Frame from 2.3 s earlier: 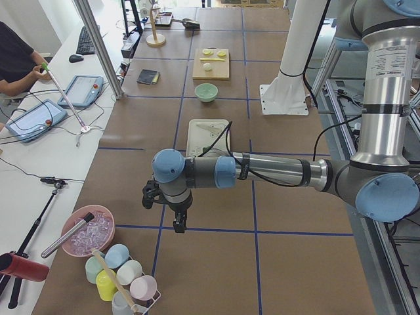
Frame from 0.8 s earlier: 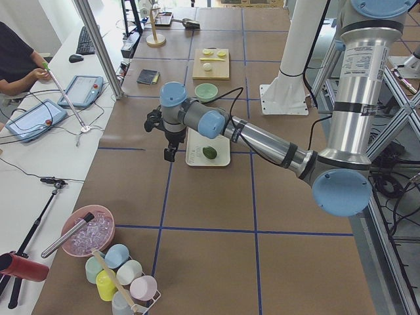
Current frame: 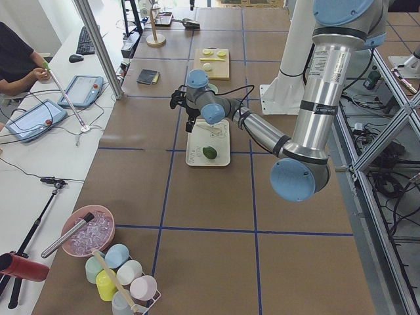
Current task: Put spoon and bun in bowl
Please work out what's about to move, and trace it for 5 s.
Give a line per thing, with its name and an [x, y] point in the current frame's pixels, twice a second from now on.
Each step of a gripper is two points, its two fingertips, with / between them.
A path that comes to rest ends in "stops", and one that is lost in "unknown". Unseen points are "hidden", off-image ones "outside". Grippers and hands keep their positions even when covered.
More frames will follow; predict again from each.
white spoon: [205, 128] [205, 128] [205, 128] [205, 128] [205, 128] [205, 128] [205, 128] [202, 125] [199, 122] [197, 115] [196, 108]
robot's left gripper: [190, 132]/[195, 118] [198, 129]/[202, 116] [202, 131]/[206, 119] [204, 131]/[207, 120] [205, 131]/[208, 122] [206, 132]/[208, 124] [206, 132]/[208, 125] [207, 129]/[207, 127] [202, 125]/[202, 122] [196, 114]/[197, 111] [196, 109]/[197, 106]
robot's right gripper: [193, 11]/[194, 8] [194, 16]/[196, 13] [196, 21]/[198, 18] [196, 24]/[198, 21] [196, 30]/[199, 26] [198, 33]/[200, 29] [198, 35]/[201, 31] [199, 39]/[201, 34] [202, 49]/[204, 44] [204, 63]/[206, 56] [205, 70]/[206, 63]

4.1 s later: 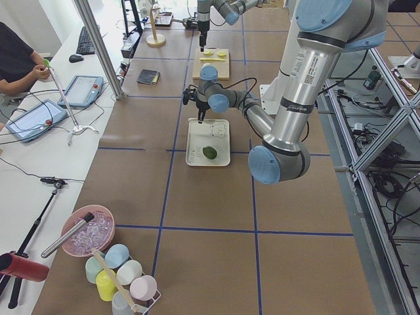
white spoon: [198, 121] [197, 113] [195, 106] [194, 99] [195, 92] [197, 88] [197, 89] [198, 90] [198, 92] [199, 93] hidden
robot's left gripper: [200, 123]/[201, 121] [196, 112]/[197, 110] [196, 108]/[197, 106] [196, 102]/[196, 99] [198, 94]/[198, 91] [200, 90]/[200, 87] [199, 90]/[199, 87] [199, 88]/[199, 85] [200, 92]/[198, 79] [196, 95]/[195, 81] [186, 105]/[187, 91]
robot's right gripper: [203, 52]/[205, 46] [204, 66]/[206, 59] [205, 70]/[207, 63] [206, 69]/[207, 65] [206, 66]/[207, 65] [205, 61]/[205, 60] [204, 59]/[204, 59] [203, 59]/[203, 58] [203, 59]/[203, 58] [202, 60]/[202, 60] [204, 69]/[204, 69]

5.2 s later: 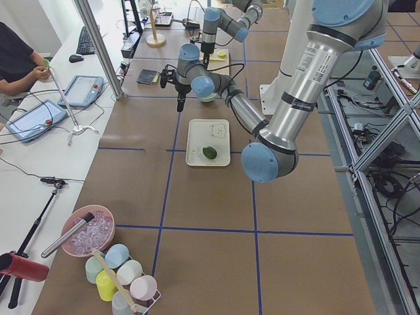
robot's left gripper: [180, 111]/[182, 97] [166, 127]/[171, 113] [156, 151]/[165, 137] [152, 185]/[164, 170] [161, 224]/[172, 202] [167, 225]/[173, 202] [169, 226]/[175, 203] [172, 229]/[177, 205] [177, 233]/[181, 209] [178, 230]/[182, 206] [178, 229]/[183, 205]
robot's right gripper: [204, 75]/[204, 74] [205, 81]/[205, 81] [205, 83]/[206, 78] [206, 75]/[207, 68] [203, 50]/[202, 43] [199, 25]/[198, 18] [200, 9]/[198, 4] [205, 4]/outside stops

